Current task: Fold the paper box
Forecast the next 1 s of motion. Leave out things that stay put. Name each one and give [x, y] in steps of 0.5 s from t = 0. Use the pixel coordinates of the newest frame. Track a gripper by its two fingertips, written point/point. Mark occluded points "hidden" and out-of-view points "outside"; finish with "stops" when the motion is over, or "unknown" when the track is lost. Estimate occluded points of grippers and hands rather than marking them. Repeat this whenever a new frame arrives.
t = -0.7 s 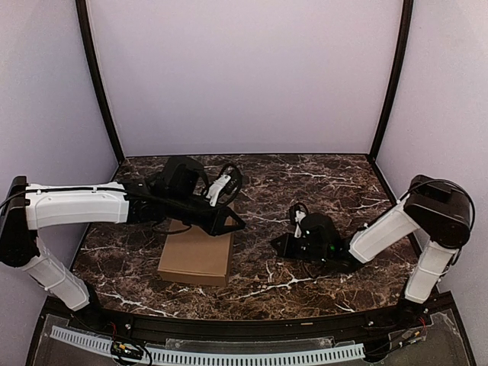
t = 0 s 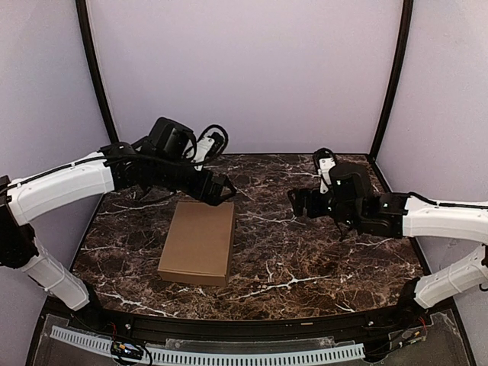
robot's left gripper: [209, 180]/[234, 192] [143, 159]/[170, 158] [117, 167]/[145, 168]
robot's right gripper: [290, 194]/[320, 189] [359, 161]/[385, 169] [367, 159]/[391, 164]

